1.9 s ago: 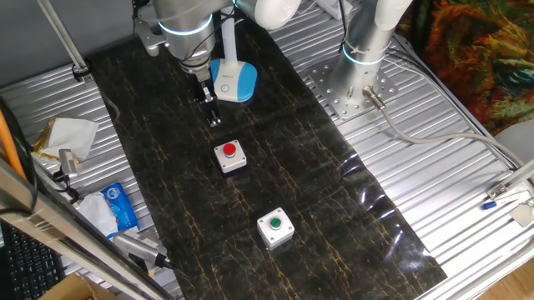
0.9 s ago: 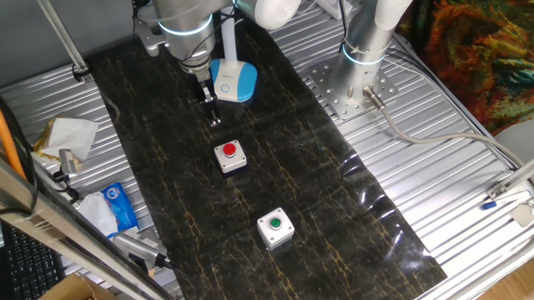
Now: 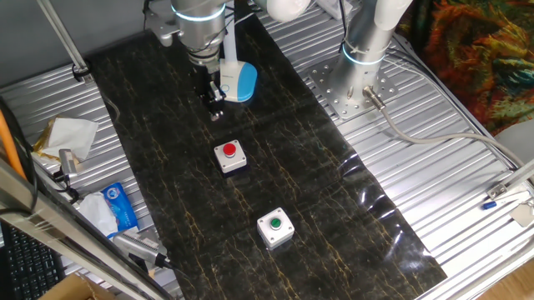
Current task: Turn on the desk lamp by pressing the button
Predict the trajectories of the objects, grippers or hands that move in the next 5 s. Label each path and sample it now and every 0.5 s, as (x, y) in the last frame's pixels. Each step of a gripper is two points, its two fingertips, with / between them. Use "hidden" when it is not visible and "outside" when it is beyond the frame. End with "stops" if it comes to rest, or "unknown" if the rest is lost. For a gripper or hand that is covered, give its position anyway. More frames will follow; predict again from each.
gripper: (215, 118)/(203, 104) (210, 113)/(208, 111) (207, 110)/(207, 110) (204, 99)/(204, 99) (206, 89)/(206, 89) (211, 87)/(211, 87) (215, 88)/(215, 88) (216, 93)/(216, 93) (214, 89)/(214, 89) stops

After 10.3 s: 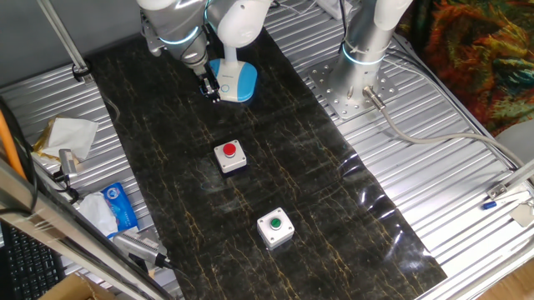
gripper: (216, 99)/(213, 89) (218, 98)/(211, 91) (219, 96)/(210, 93) (220, 95)/(208, 95) (219, 93)/(209, 98) (216, 94)/(210, 101) (210, 102)/(208, 109) (196, 110)/(196, 110) (194, 108)/(194, 108) (186, 109)/(186, 109) (184, 110)/(184, 110)

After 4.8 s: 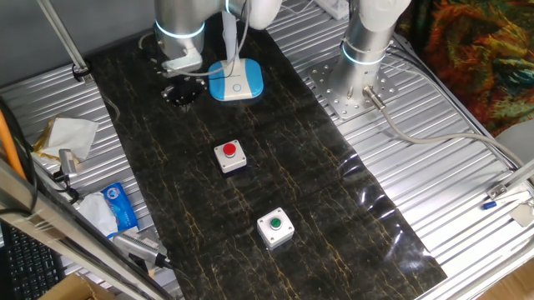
gripper: (184, 110)/(184, 110) (185, 109)/(185, 109) (193, 104)/(193, 104) (198, 103)/(197, 103) (206, 101)/(201, 104) (219, 96)/(201, 106) (225, 94)/(195, 104) (229, 97)/(197, 100) (228, 98)/(197, 99) (229, 93)/(197, 95) (231, 89)/(199, 92)

